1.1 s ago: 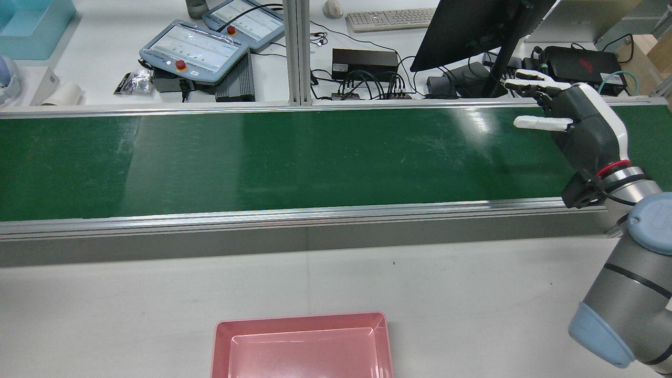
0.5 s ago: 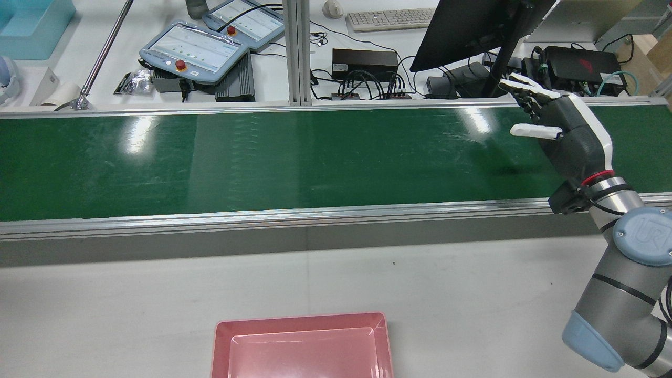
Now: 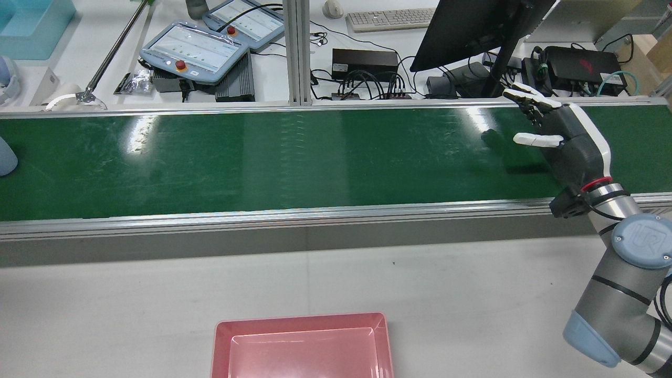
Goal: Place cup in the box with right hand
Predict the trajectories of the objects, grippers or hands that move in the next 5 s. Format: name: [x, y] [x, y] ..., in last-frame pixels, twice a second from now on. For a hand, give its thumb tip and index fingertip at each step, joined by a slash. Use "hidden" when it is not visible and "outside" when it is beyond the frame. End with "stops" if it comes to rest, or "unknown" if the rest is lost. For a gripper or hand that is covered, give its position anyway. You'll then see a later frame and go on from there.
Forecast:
light blue plastic cup: [0, 150] [40, 144] [88, 142] [143, 140] [198, 138] [253, 136] [306, 135] [359, 133] [407, 132] [456, 131] [497, 128]
five-fingered robot hand: [516, 139]/[505, 92] [514, 137]/[508, 97] [519, 140]/[511, 99] [517, 139]/[510, 98] [512, 141]/[505, 99] [509, 146]/[501, 103] [504, 145]/[498, 104] [500, 141]/[497, 103] [502, 147]/[496, 106] [503, 148]/[497, 108] [509, 142]/[507, 104]

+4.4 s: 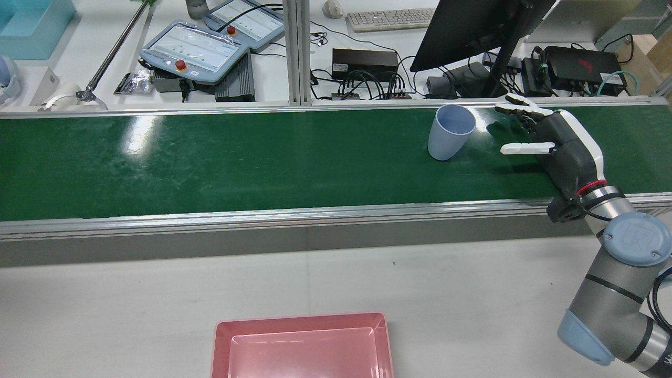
light blue plastic cup: [452, 131] [492, 128] [533, 126] [559, 111] [544, 108] [469, 167] [412, 254] [354, 340] hidden hidden hidden
five-fingered robot hand: [502, 149]/[496, 108] [508, 142]/[506, 105] [514, 136]/[516, 102] [533, 117]/[533, 88] [519, 116]/[512, 81] [448, 183]/[429, 134] [404, 264]/[374, 202] [360, 345]/[319, 269] [381, 325]/[338, 246] [446, 235]/[408, 162] [540, 137]/[506, 83]

